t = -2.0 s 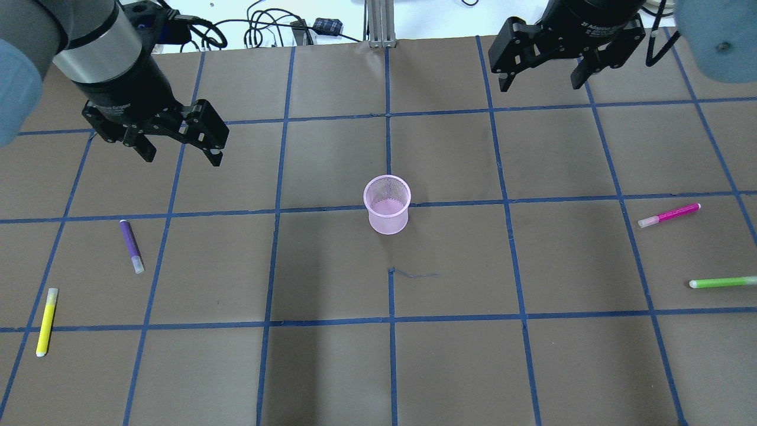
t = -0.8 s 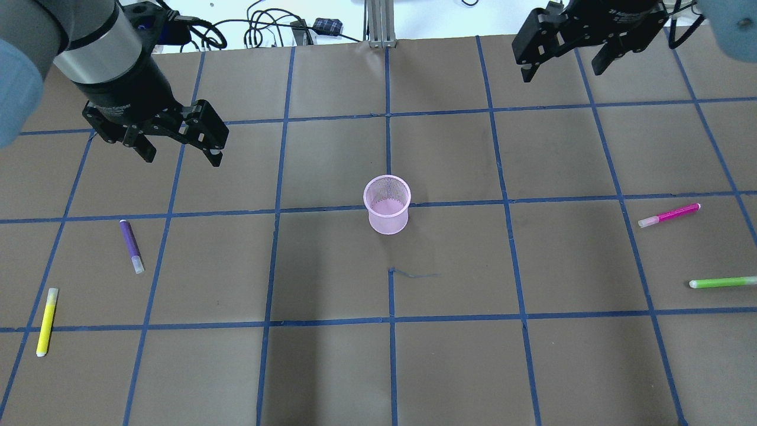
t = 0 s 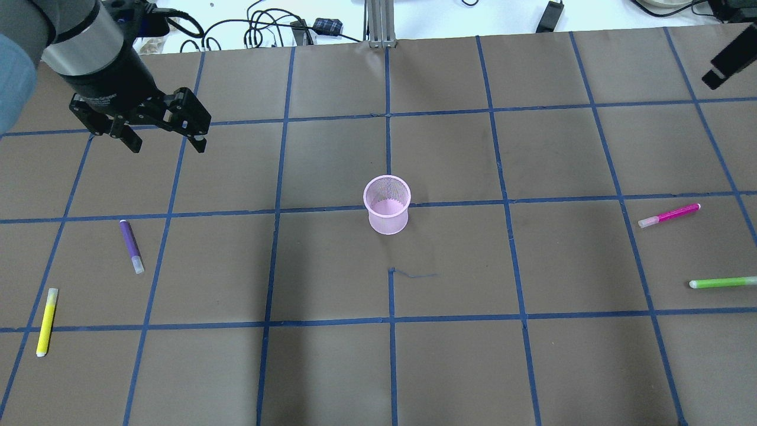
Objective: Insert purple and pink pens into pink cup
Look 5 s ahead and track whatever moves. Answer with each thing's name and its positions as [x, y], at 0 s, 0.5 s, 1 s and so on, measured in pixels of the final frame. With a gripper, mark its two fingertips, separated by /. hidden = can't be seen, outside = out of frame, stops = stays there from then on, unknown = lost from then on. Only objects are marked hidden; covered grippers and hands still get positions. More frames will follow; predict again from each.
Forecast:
robot's left gripper: [143, 148]/[202, 148] [73, 153]/[130, 141] [35, 186]/[87, 168] [42, 191]/[91, 172] [61, 196]/[106, 177] [82, 208]/[123, 190] [98, 223]/[137, 204] [105, 231]/[143, 212] [106, 233]/[142, 214] [111, 233]/[141, 217] [117, 230]/[138, 219]
robot's right gripper: [709, 83]/outside outside [754, 179]/[737, 139] [721, 194]/[701, 154] [709, 217]/[689, 177] [699, 231]/[678, 192] [695, 232]/[675, 197] [693, 230]/[676, 198] [686, 224]/[677, 207] [683, 219]/[679, 211] [690, 218]/[686, 211]

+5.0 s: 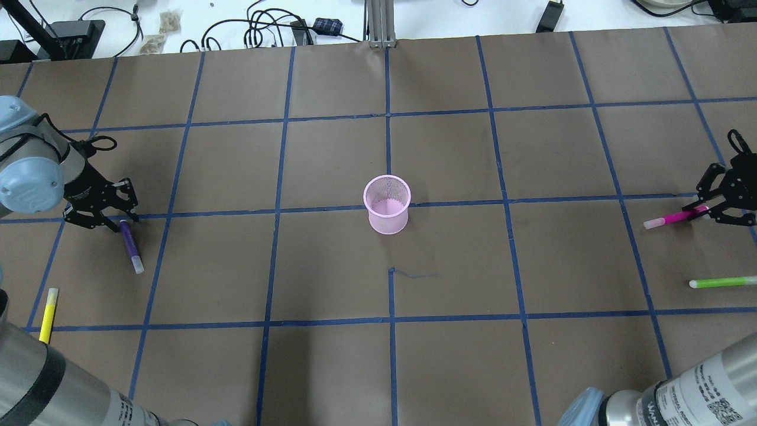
purple pen: [131, 246] [137, 241] [131, 228] [117, 211] [114, 198] [115, 185] [116, 173] [117, 169] [116, 173] [120, 179] [139, 158]
pink pen: [677, 217] [687, 194] [670, 171] [638, 149] [572, 150] [494, 160] [419, 169] hidden hidden hidden [394, 199]
robot's left gripper: [117, 229]/[137, 218] [127, 221]/[134, 217] [117, 207]/[124, 203] [100, 185]/[106, 181] [93, 169]/[100, 165] [96, 157]/[103, 153] [101, 146]/[108, 142] [101, 143]/[109, 140] [101, 145]/[109, 142] [105, 151]/[112, 148] [118, 133]/[126, 129]
robot's right gripper: [690, 218]/[686, 211] [705, 200]/[701, 192] [698, 165]/[694, 156] [657, 143]/[654, 134] [590, 139]/[588, 129] [506, 141]/[505, 131] [443, 171]/[443, 161] [421, 182]/[422, 172] [418, 192]/[418, 183] [416, 200]/[416, 185] [431, 176]/[433, 134]

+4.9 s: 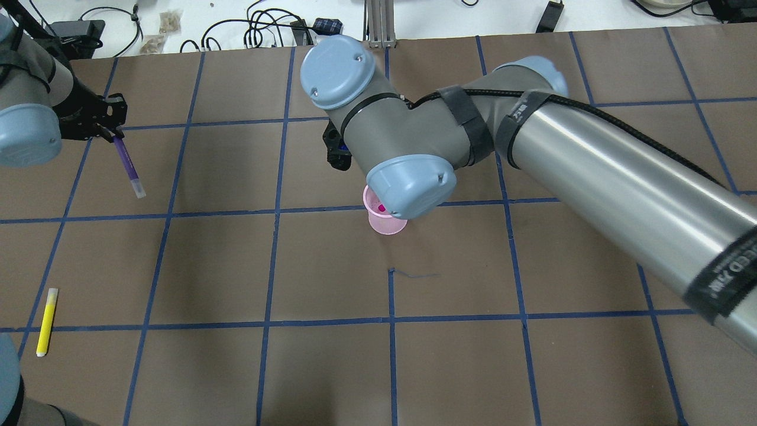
purple pen: [129, 167] [172, 127] [263, 110] [315, 124] [359, 143] [369, 158] [374, 173] [379, 186] [381, 191] stops
robot's left gripper: [114, 138]/[121, 134] [151, 100]/[158, 96] [243, 75]/[250, 71] [305, 92]/[312, 88] [336, 111]/[344, 106] [347, 128]/[354, 123] [349, 139]/[356, 134] [355, 149]/[362, 144] [356, 157]/[371, 148] [327, 152]/[371, 134] [246, 120]/[296, 113]
robot's right gripper: [422, 186]/[423, 146] [489, 149]/[498, 104] [540, 143]/[567, 94] [548, 137]/[599, 103] [511, 136]/[573, 120] [494, 124]/[558, 119] stops

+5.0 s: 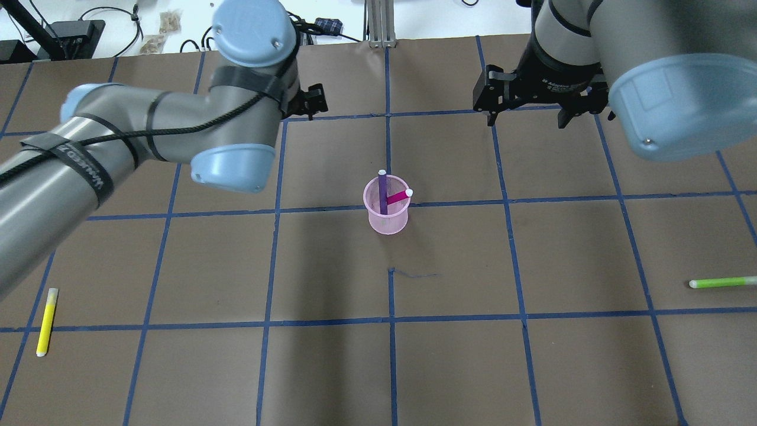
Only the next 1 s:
robot's left gripper: [242, 118]/[292, 112] [180, 122]/[234, 117] [179, 145]/[233, 137]

